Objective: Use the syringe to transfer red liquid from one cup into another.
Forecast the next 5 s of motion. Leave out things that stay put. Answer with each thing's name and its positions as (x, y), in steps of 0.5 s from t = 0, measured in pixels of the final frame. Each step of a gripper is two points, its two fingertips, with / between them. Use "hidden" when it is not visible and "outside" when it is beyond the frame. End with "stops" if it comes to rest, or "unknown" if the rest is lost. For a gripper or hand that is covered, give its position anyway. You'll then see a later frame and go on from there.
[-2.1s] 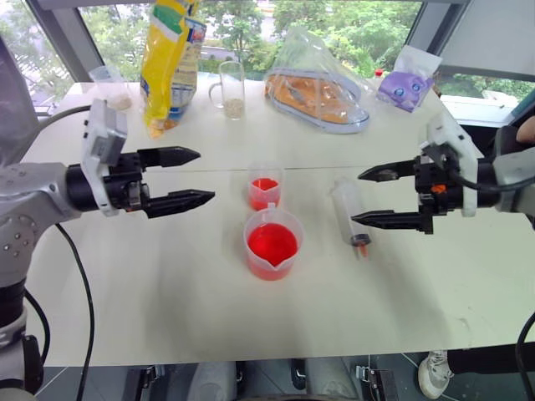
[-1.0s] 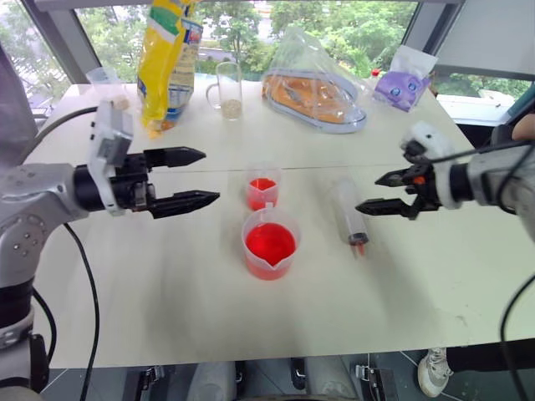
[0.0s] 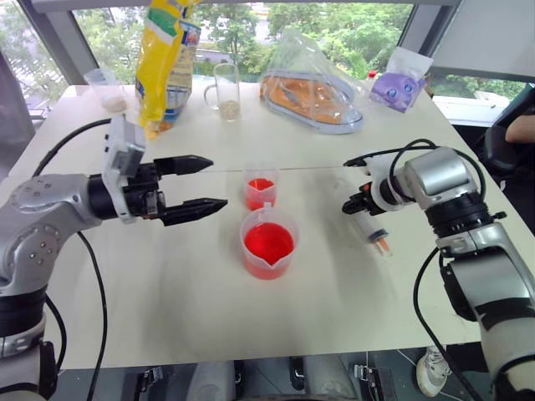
clear plastic syringe: (361, 211) (329, 115) (285, 177) (270, 203) (270, 206) (270, 209) (270, 207) (270, 206) (269, 202) (269, 197) (273, 164)
left gripper: (213, 163)/(228, 201) (213, 132)/(227, 173) (236, 126)/(242, 169) (252, 141)/(255, 186) (256, 164)/(258, 208) (267, 170)/(269, 205) (265, 168)/(270, 189) (263, 166)/(270, 175) (262, 158)/(268, 168) (256, 154)/(262, 169) (233, 147)/(239, 182)
right gripper: (359, 199)/(342, 210) (329, 104)/(306, 115) (283, 167)/(266, 189) (268, 192)/(252, 213) (269, 194)/(254, 215) (267, 196)/(252, 219) (267, 195)/(252, 218) (268, 194)/(253, 217) (268, 195)/(253, 217) (268, 191)/(253, 214) (273, 162)/(255, 181)

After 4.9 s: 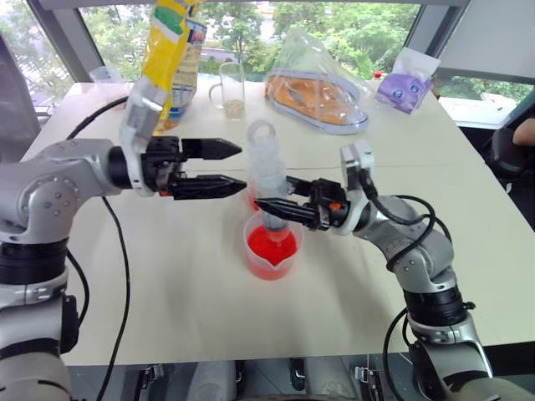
clear plastic syringe: (270, 182) (286, 90) (273, 100) (265, 108) (263, 113) (260, 118) (258, 124) (262, 116) (279, 97) (307, 80) (353, 175)
left gripper: (242, 150)/(247, 185) (195, 134)/(206, 170) (204, 84)/(224, 118) (237, 33)/(267, 58) (254, 47)/(272, 60) (261, 56)/(270, 62) (260, 63)/(267, 68) (255, 71)/(269, 83) (238, 94)/(260, 119) (212, 136)/(230, 167) (215, 154)/(232, 187)
right gripper: (270, 180)/(253, 200) (287, 90)/(263, 105) (274, 98)/(254, 112) (265, 104)/(247, 118) (263, 109)/(247, 124) (261, 114)/(244, 127) (258, 112)/(242, 125) (263, 105)/(246, 119) (282, 86)/(263, 98) (311, 68)/(292, 71) (352, 156)/(334, 167)

